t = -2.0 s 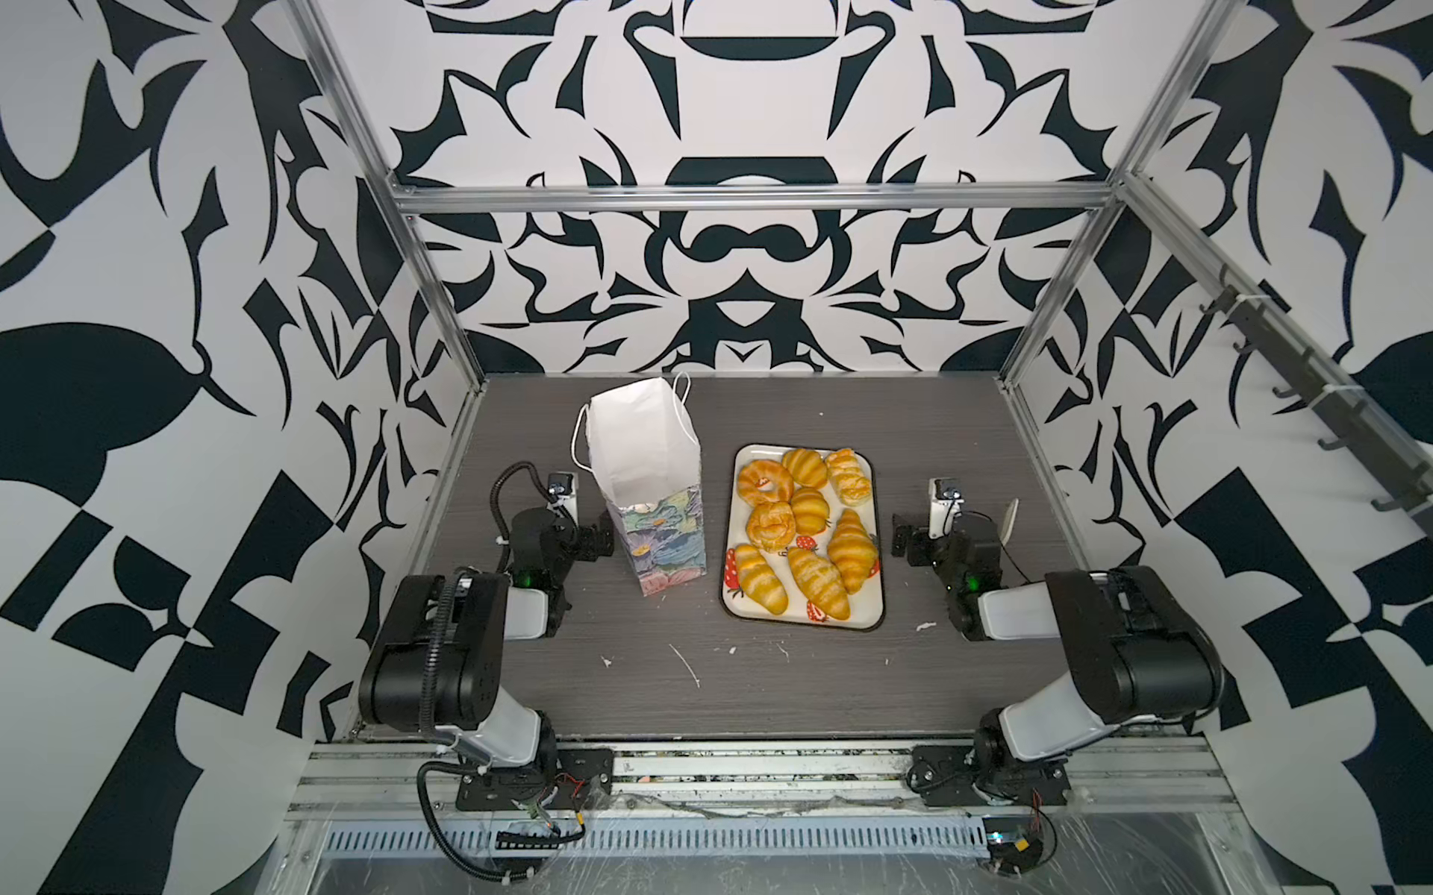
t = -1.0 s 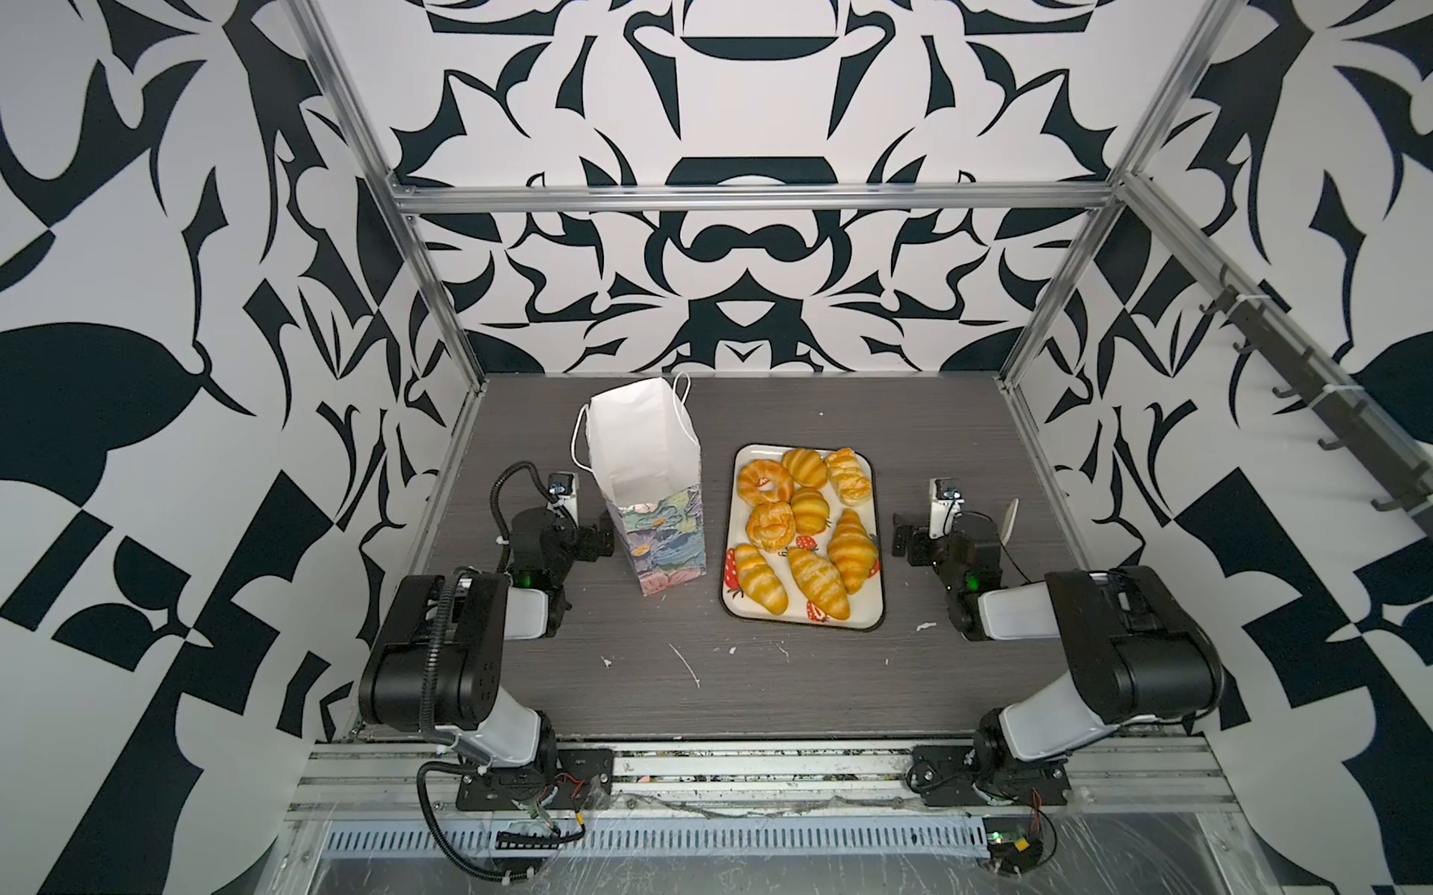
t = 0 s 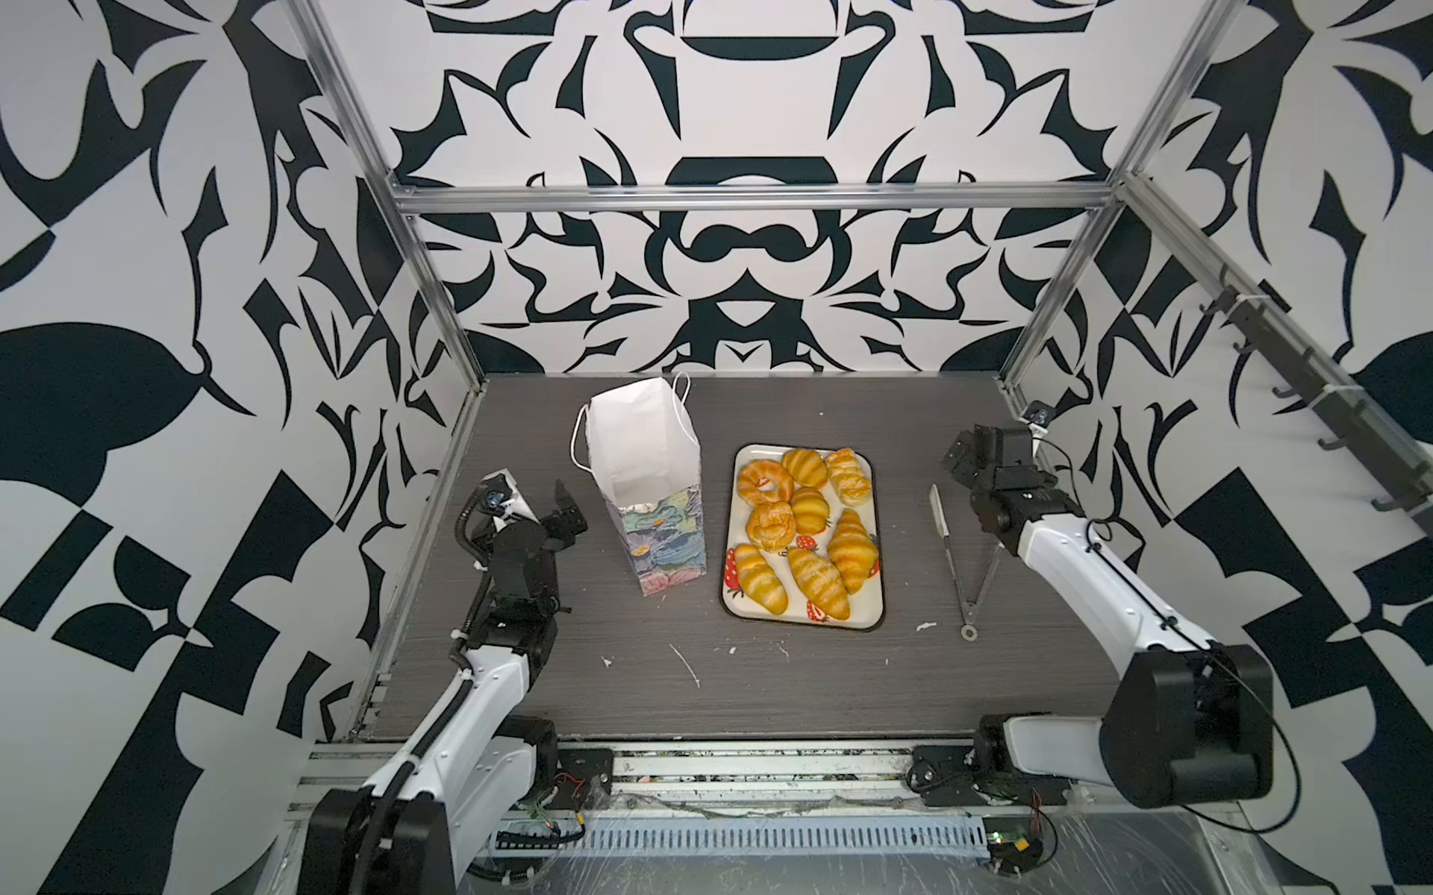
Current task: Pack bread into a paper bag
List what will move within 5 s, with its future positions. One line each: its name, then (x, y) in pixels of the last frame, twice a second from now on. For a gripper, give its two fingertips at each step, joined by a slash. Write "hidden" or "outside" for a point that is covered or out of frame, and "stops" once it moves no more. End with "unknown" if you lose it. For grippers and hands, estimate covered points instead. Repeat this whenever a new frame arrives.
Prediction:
left gripper: (560, 481)/(582, 519) (581, 520)/(596, 553) (611, 551)/(621, 579) (654, 571)/(663, 595) (679, 567)/(685, 590) (663, 556)/(667, 584) (612, 522)/(622, 554) (573, 416)/(584, 438) (581, 354)/(590, 372) (622, 362)/(625, 379) (629, 379)/(631, 390)
right gripper: (945, 465)/(963, 436) (938, 506)/(952, 477) (934, 533)/(946, 503) (936, 539)/(947, 508) (938, 544)/(949, 510) (937, 542)/(948, 509) (931, 536)/(942, 502) stops

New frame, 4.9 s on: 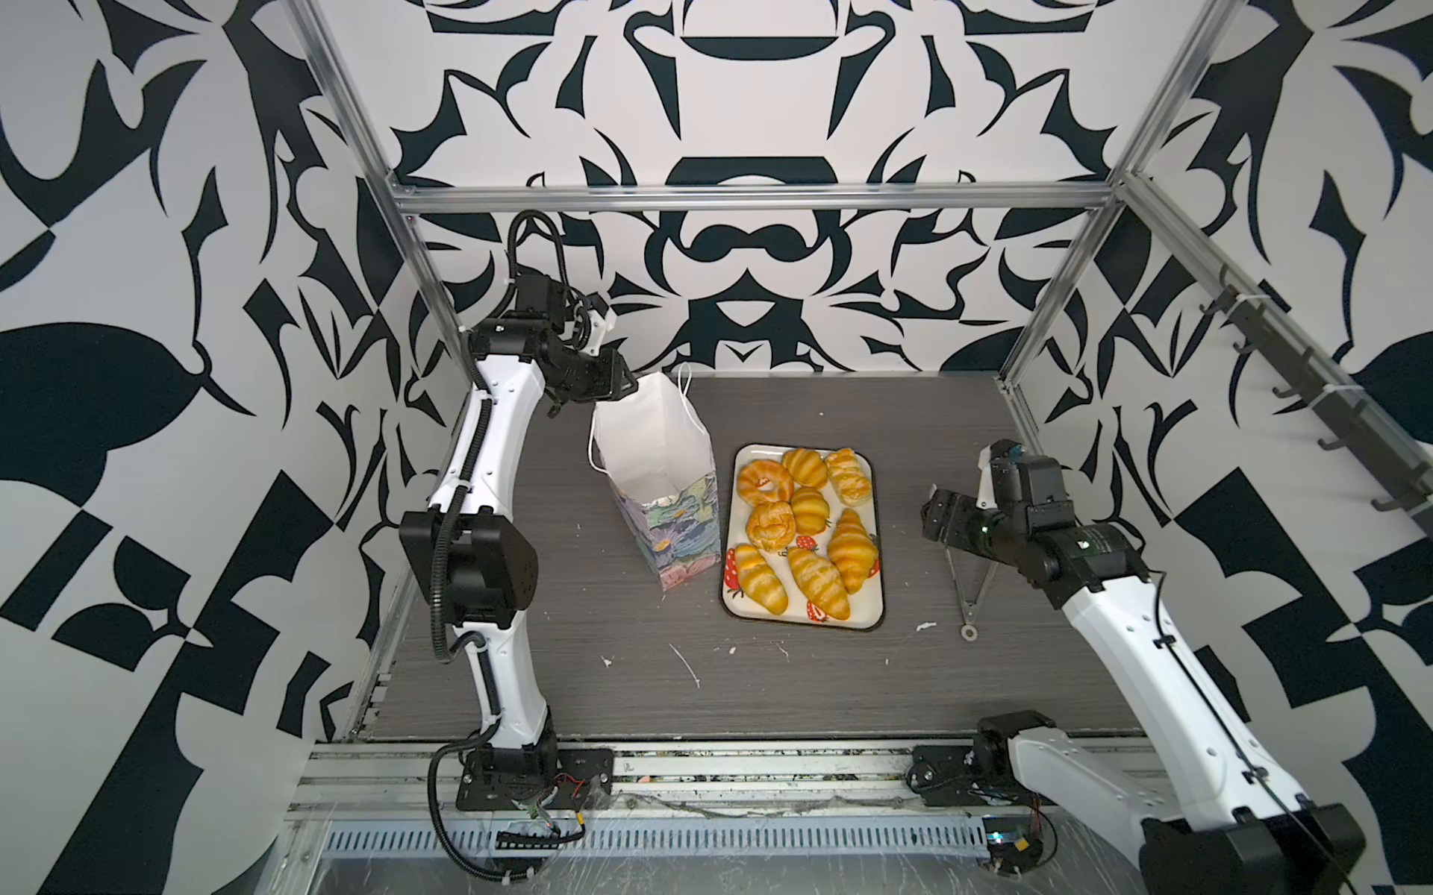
left gripper: (631, 378)/(634, 389) (618, 381)/(618, 392) (615, 385)/(615, 396) (603, 395)/(603, 407) (589, 417)/(590, 431) (589, 432)/(590, 444) (589, 425)/(589, 436) (598, 416)/(596, 427) (598, 416)/(596, 427) (592, 420)/(590, 431) (589, 424)/(589, 434)
right gripper: (923, 530)/(936, 494) (921, 530)/(934, 494) (920, 530)/(934, 494) (920, 530)/(934, 494) (920, 531)/(934, 496) (920, 536)/(933, 500) (920, 544)/(931, 508) (920, 550)/(934, 515) (936, 553)/(954, 526) (934, 562)/(965, 546) (930, 567)/(982, 568)

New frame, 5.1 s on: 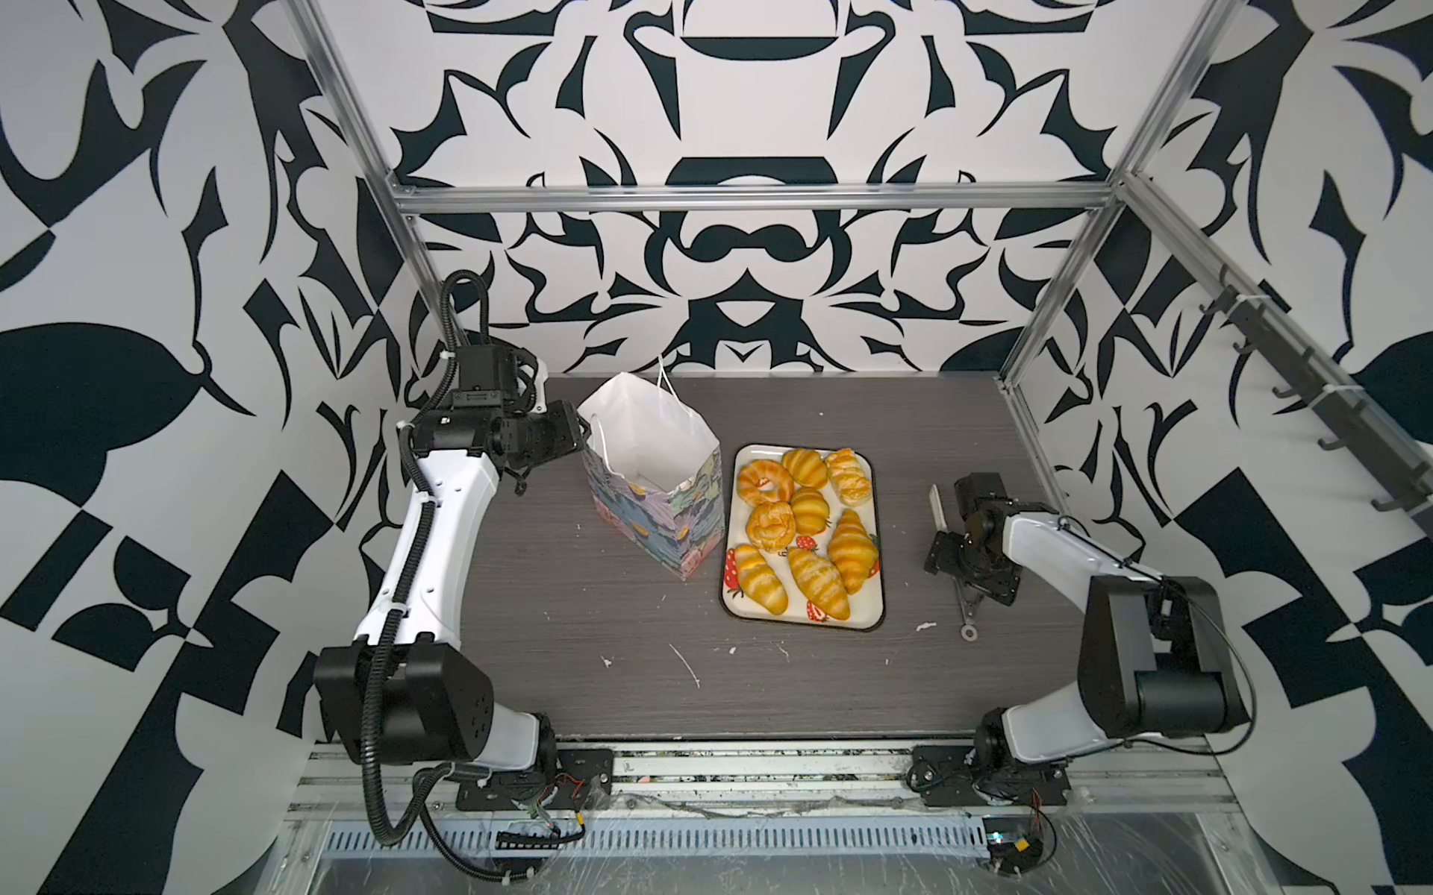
metal tongs with white tips: (972, 555) (972, 555) (965, 548) (961, 544) (958, 541) (956, 539) (957, 534) (959, 529) (957, 520) (928, 502) (898, 492)
right gripper: (929, 568)/(985, 573) (934, 571)/(985, 575) (934, 568)/(983, 573) (934, 564)/(980, 570) (934, 561)/(978, 567) (936, 559)/(976, 564) (943, 557)/(972, 558) (946, 554)/(973, 554) (945, 548)/(972, 547) (924, 533)/(951, 527) (898, 521)/(925, 510)

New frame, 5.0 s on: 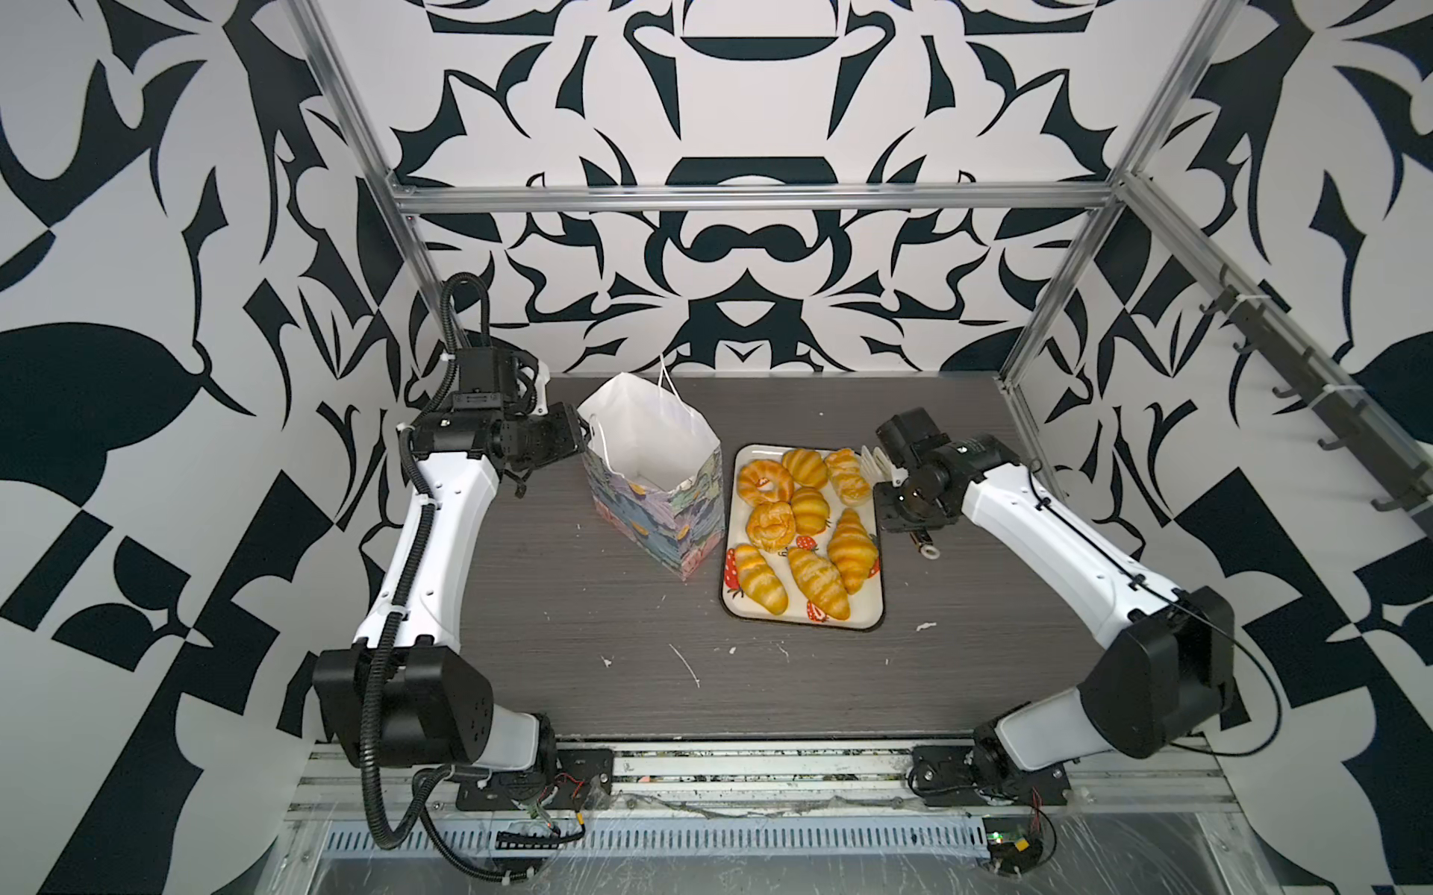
metal tongs with white tips: (898, 492) (882, 492) (875, 490) (871, 488) (867, 486) (875, 472) (868, 456) (822, 446) (761, 447) (698, 464) (688, 465)
golden twisted bread: (849, 474) (849, 474) (849, 474) (853, 474) (853, 474) (855, 447) (836, 422) (778, 407) (708, 407) (645, 424) (645, 429)
right gripper: (898, 521)/(925, 510) (884, 521)/(911, 508) (878, 517)/(905, 503) (873, 512)/(896, 501) (869, 510)/(891, 499) (880, 501)/(902, 490) (878, 493)/(900, 480) (839, 489)/(860, 474) (785, 492)/(805, 474) (725, 503)/(745, 485) (711, 499)/(731, 481)

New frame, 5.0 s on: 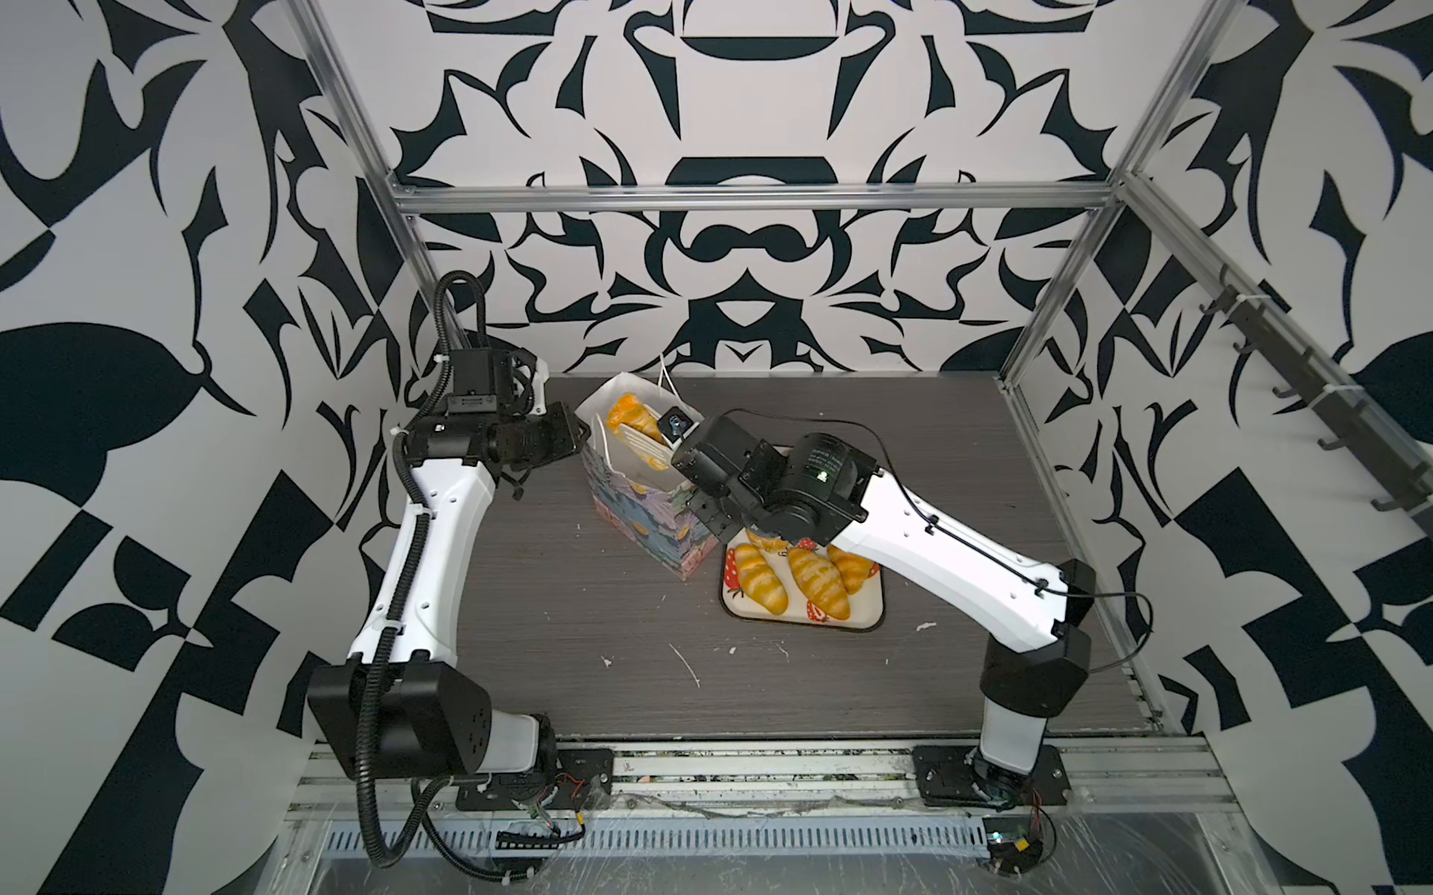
metal tongs with white tips: (687, 465) (687, 465) (711, 453) (747, 434) (835, 430) (867, 447) (860, 455) (852, 464) (843, 473) (838, 478) (834, 481)
right gripper: (710, 499)/(730, 481) (708, 501)/(733, 479) (732, 495)/(761, 474) (770, 487)/(801, 466) (845, 482)/(877, 465) (870, 489)/(900, 473) (862, 491)/(891, 475) (852, 494)/(881, 478) (845, 500)/(874, 485) stops

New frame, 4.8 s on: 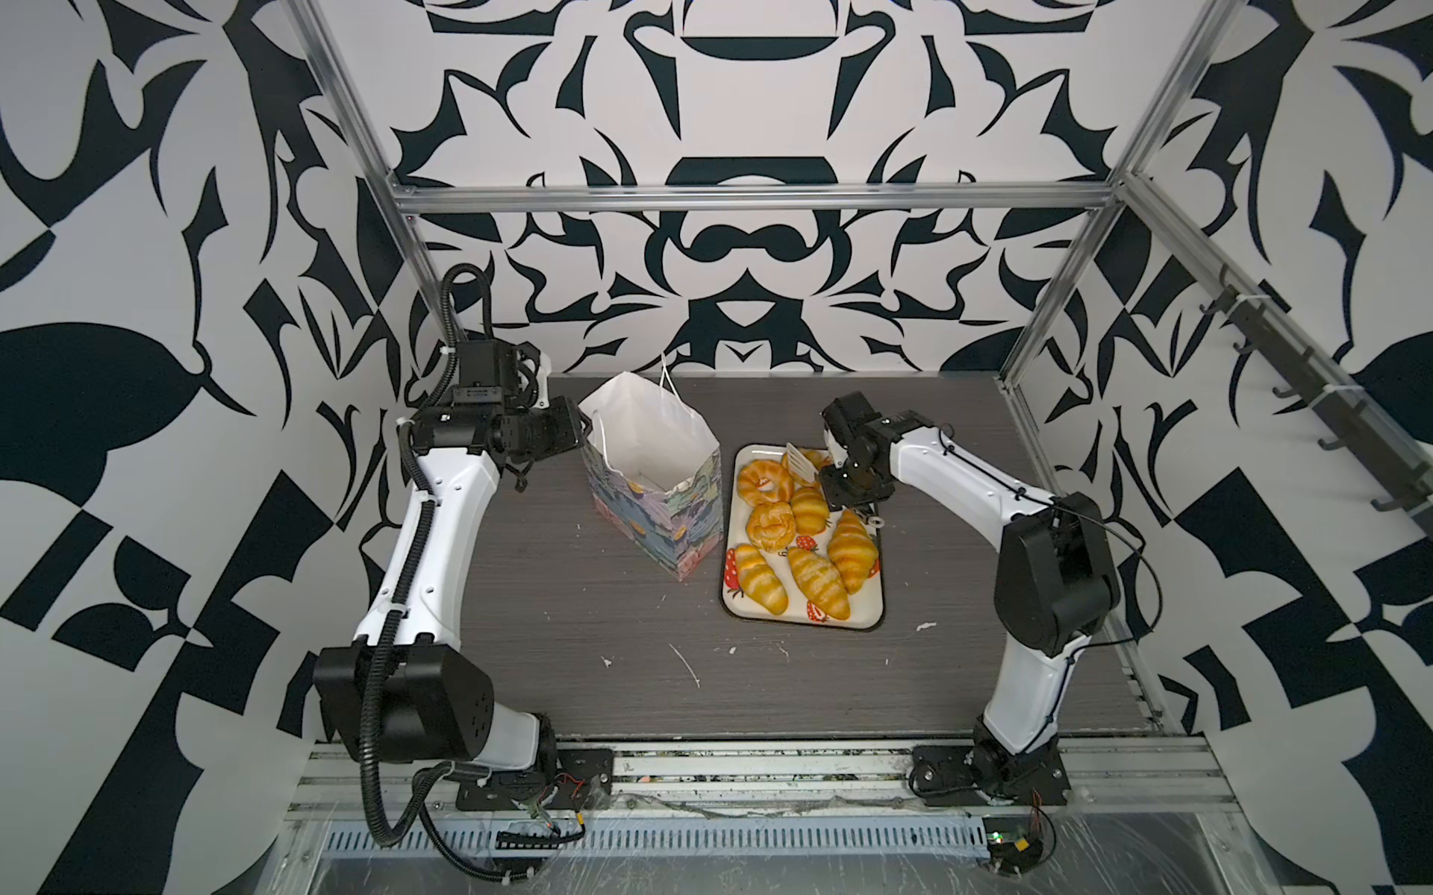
metal tongs with white tips: (835, 481) (833, 481) (834, 478) (845, 460) (852, 449) (826, 440) (789, 442) (746, 451) (721, 468) stops
round striped bun: (808, 465) (808, 465) (809, 462) (813, 444) (815, 421) (780, 409) (732, 407) (682, 415) (663, 439) stops
right gripper: (837, 506)/(867, 490) (837, 505)/(862, 490) (838, 500)/(861, 487) (852, 490)/(874, 476) (865, 486)/(887, 473) (841, 482)/(864, 468) (812, 485)/(835, 470) (775, 491)/(795, 473) (748, 501)/(768, 483) stops

